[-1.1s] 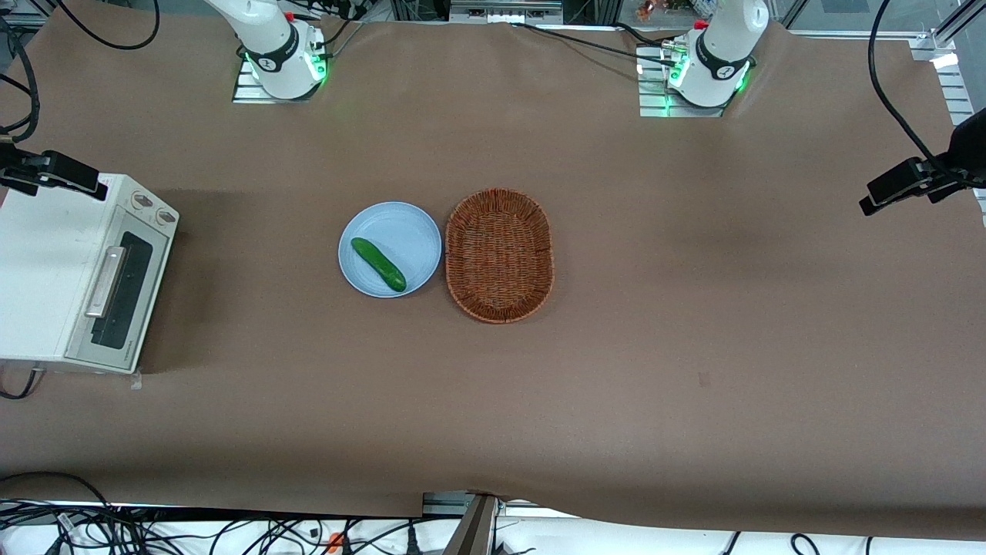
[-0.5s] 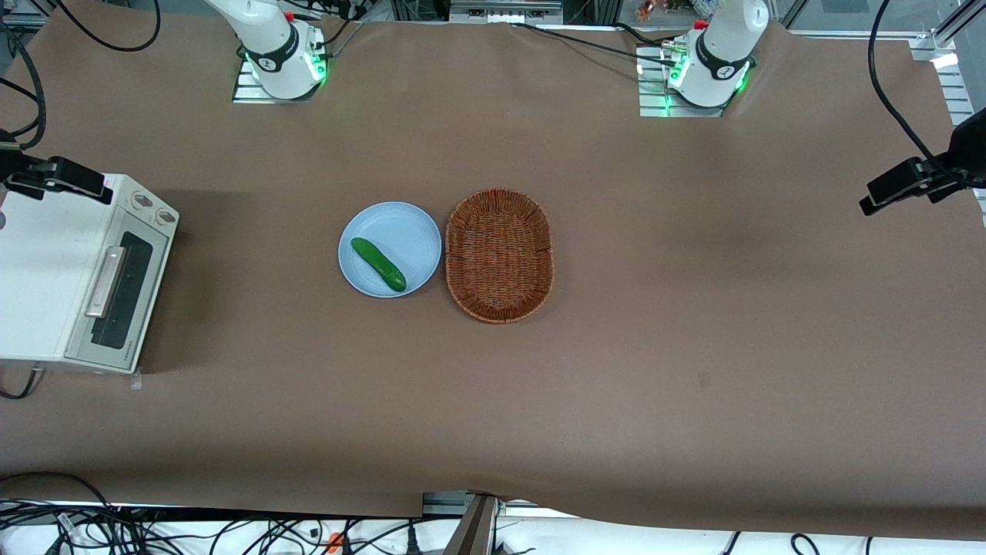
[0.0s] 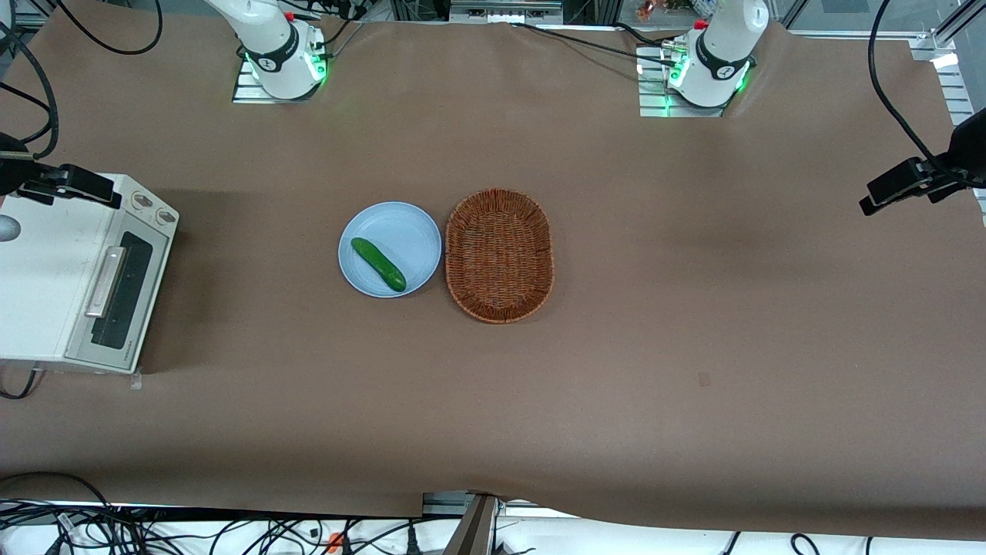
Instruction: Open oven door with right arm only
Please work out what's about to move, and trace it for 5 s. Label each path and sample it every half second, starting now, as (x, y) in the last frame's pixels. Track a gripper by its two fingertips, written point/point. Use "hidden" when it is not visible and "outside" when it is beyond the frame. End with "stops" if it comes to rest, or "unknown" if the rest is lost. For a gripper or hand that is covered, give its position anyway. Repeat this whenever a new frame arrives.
toaster oven door: (122, 291) (122, 291) (122, 291) (122, 291) (122, 291) (122, 291) (122, 291) (122, 291) (130, 292) (151, 296) (172, 299)
gripper: (56, 199)/(116, 202) (71, 207)/(129, 211) (90, 216)/(146, 217) (124, 252)/(168, 250) (120, 272)/(123, 271) (101, 278)/(101, 278) (100, 278)/(100, 278) (101, 279)/(102, 279) (122, 282)/(122, 282) (182, 295)/(182, 295) (222, 309)/(222, 309)

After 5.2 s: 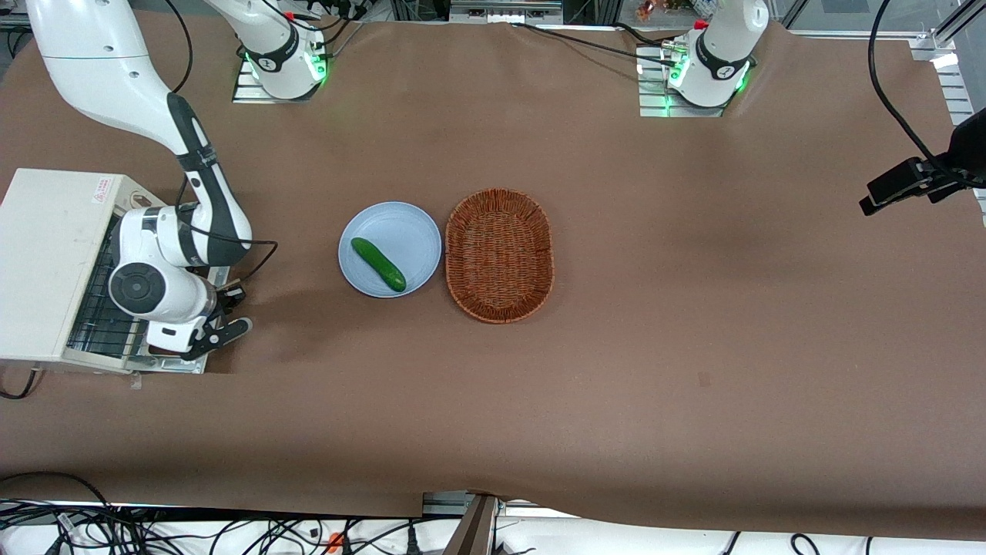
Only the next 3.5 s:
gripper: (225, 310)/(225, 310) (231, 306)/(232, 306) (258, 300)/(258, 301) (233, 307)/(256, 308) (178, 302)/(226, 299) (106, 257)/(163, 252) (58, 218)/(120, 215) (34, 204)/(101, 203)

